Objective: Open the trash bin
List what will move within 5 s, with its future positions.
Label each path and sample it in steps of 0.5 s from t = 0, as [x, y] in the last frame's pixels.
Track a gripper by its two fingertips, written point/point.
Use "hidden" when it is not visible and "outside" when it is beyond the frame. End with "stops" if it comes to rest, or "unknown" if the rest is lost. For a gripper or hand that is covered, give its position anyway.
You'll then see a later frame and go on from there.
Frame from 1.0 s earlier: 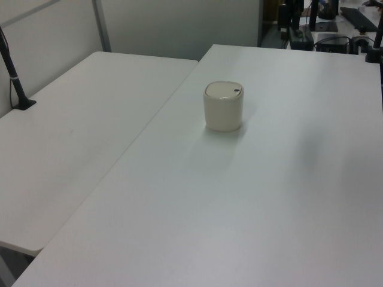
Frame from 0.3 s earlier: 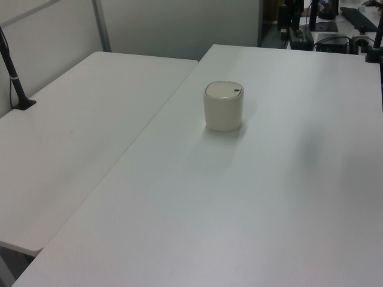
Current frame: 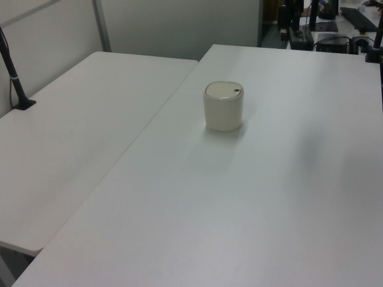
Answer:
gripper: [295, 31]/[285, 40] [293, 31]/[283, 41] [280, 38]/[278, 41] [251, 50]/[251, 50] [235, 76]/[235, 76] [230, 90]/[230, 90] [230, 92]/[230, 92] [230, 92]/[230, 92] [230, 87]/[230, 87] [257, 60]/[254, 64] [277, 46]/[267, 58]

